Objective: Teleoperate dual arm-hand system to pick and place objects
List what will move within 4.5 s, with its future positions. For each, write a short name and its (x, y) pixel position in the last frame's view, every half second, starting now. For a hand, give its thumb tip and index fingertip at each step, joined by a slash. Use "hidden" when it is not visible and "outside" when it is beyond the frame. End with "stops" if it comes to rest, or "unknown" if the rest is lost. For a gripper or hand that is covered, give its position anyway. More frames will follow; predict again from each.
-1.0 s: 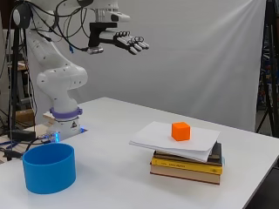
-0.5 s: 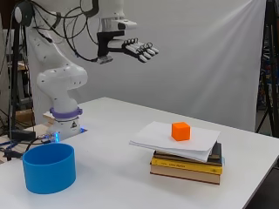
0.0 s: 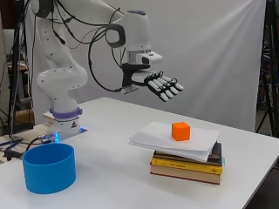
orange cube: (181, 132) (181, 132) (175, 119) (141, 96) (93, 99) (64, 118) (59, 135) (54, 148) (47, 164) (42, 167)
five-fingered robot hand: (174, 86)/(182, 89) (181, 118)/(191, 119) (180, 116)/(183, 118) (150, 96)/(150, 94) (106, 98)/(99, 98) (78, 116)/(66, 120) (72, 131)/(59, 139) (72, 133)/(52, 144) (88, 115)/(64, 125) (119, 71)/(112, 70)

